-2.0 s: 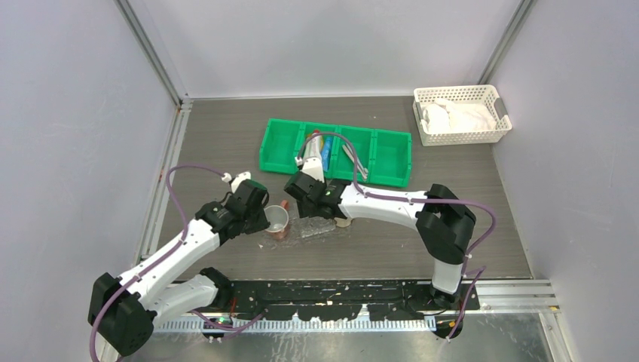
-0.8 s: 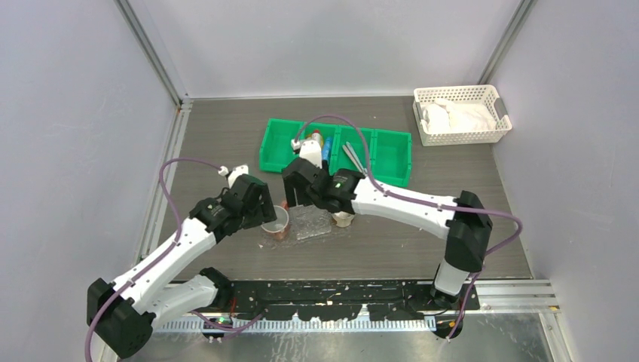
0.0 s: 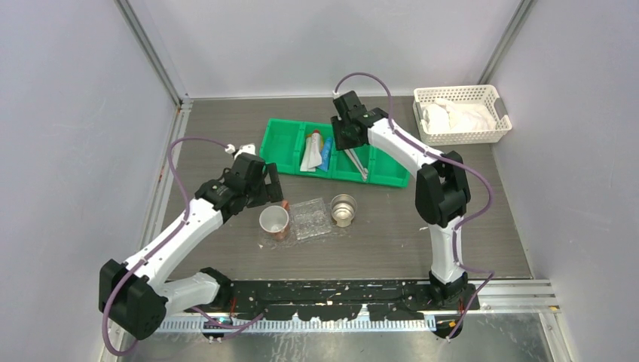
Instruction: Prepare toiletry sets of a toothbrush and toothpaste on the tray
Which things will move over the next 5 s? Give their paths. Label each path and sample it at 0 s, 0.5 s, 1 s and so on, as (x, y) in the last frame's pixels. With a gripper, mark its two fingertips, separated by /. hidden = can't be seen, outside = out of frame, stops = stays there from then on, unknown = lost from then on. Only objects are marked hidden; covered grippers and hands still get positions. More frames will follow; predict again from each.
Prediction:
pink toothbrush: (355, 161) (355, 161) (355, 161) (358, 163) (361, 176) (367, 211) (374, 221) (364, 224) (355, 221) stops
robot's right gripper: (340, 147)/(349, 146) (348, 151)/(356, 150) (347, 159)/(355, 158) (351, 166)/(355, 165) (352, 147)/(356, 147) (361, 207)/(365, 206) (369, 220)/(373, 218) (359, 226)/(363, 224) (341, 223)/(355, 217) (331, 181)/(344, 173) (319, 163)/(329, 151)

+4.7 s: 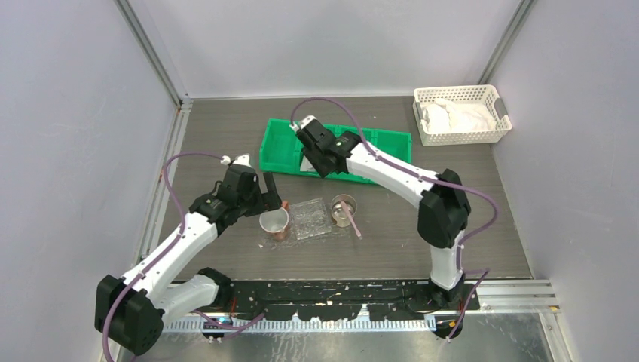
green divided bin: (335, 153) (335, 153) (336, 152) (337, 149) (338, 147) (345, 142) stops
white toothpaste tube with red cap: (313, 150) (313, 150) (313, 148) (314, 145) (317, 143) (327, 139) hidden hidden (329, 137) stops
grey toothpaste tube with orange cap: (309, 154) (309, 154) (309, 154) hidden (311, 145) (317, 140) (317, 137) (319, 136) (321, 139) (317, 144) hidden
blue toothpaste tube: hidden hidden (326, 153) (326, 150) (326, 148) (332, 144) stops
robot's right gripper: (326, 168)/(338, 158) (313, 163)/(322, 150) (314, 172)/(319, 159) (313, 164)/(319, 153) (315, 158)/(320, 149) (323, 146)/(323, 146) (326, 134)/(326, 134) (325, 120)/(325, 120) (331, 130)/(336, 128) (330, 132)/(337, 129) (318, 163)/(326, 157)

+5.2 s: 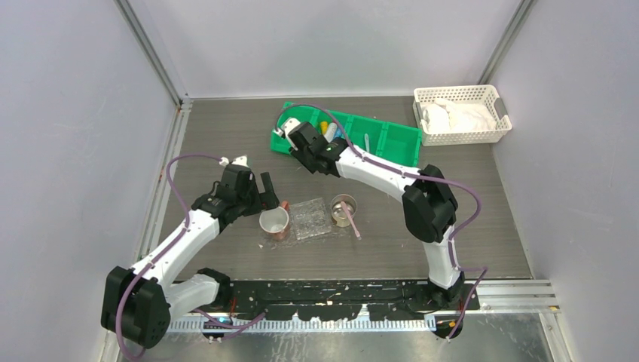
grey toothpaste tube with orange cap: hidden hidden hidden hidden hidden hidden (318, 133) (322, 131) (328, 155) (321, 184) (313, 196)
robot's right gripper: (313, 160)/(320, 153) (313, 152)/(320, 143) (312, 162)/(317, 153) (311, 164)/(316, 156) (313, 158)/(316, 154) (318, 147)/(318, 147) (323, 132)/(323, 132) (330, 122)/(331, 122) (339, 154)/(339, 154) (329, 178)/(330, 177) (317, 189)/(317, 189)

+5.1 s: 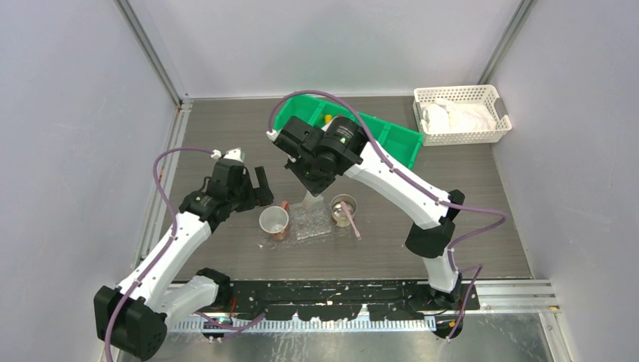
grey toothpaste tube with orange cap: (312, 199) (310, 202) (307, 204) (305, 207) stops
robot's right gripper: (315, 190)/(315, 189) (312, 192)/(312, 191) (310, 194)/(310, 193) (306, 196)/(306, 196) (303, 199)/(304, 199) (302, 200)/(303, 199) (297, 201)/(302, 196) (299, 165)/(313, 155) (317, 136)/(329, 128) (313, 137)/(323, 129) (311, 143)/(319, 136)

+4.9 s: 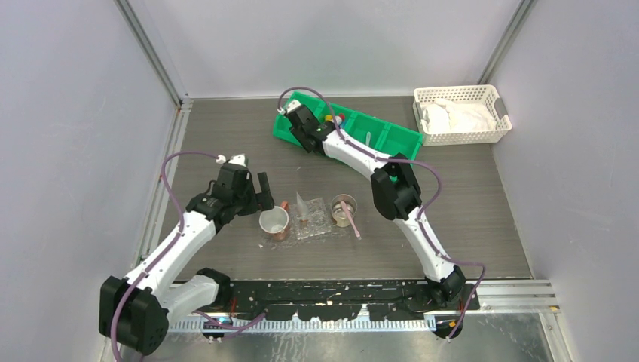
white toothpaste tube with red cap: (329, 131) (330, 128) (331, 126) (335, 125) (336, 130) (329, 156) (323, 179) stops
yellow toothpaste tube: (326, 128) (327, 127) (328, 125) (334, 122) (339, 119) hidden hidden (341, 119) stops
robot's right gripper: (311, 143)/(320, 135) (310, 144)/(318, 137) (317, 140)/(323, 135) (324, 133)/(326, 131) (342, 122)/(342, 122) (349, 100)/(349, 100) (340, 113)/(351, 109) (339, 152)/(348, 152) (328, 154)/(337, 156) (327, 160)/(337, 162) (326, 161)/(335, 164)

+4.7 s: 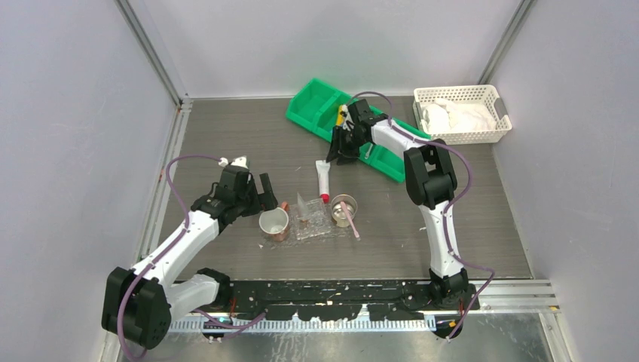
white toothpaste tube with red cap: (323, 181) (323, 181) (322, 181) (320, 181) (325, 174) (330, 168) (321, 156) (308, 148) (301, 151) (304, 159) (308, 165)
robot's left gripper: (249, 208)/(276, 202) (249, 208)/(276, 201) (249, 208)/(276, 201) (249, 208)/(276, 201) (249, 208)/(276, 201) (249, 208)/(276, 201) (256, 183)/(277, 173) (277, 149)/(283, 142) (281, 136)/(285, 135) (282, 137)/(287, 140) (287, 143)/(292, 146)
robot's right gripper: (327, 161)/(336, 164) (325, 161)/(334, 163) (320, 164)/(328, 165) (319, 164)/(320, 164) (324, 156)/(324, 156) (325, 148)/(325, 148) (318, 137)/(318, 137) (304, 131)/(304, 131) (294, 130)/(294, 130) (296, 142)/(296, 142) (296, 146)/(297, 146)

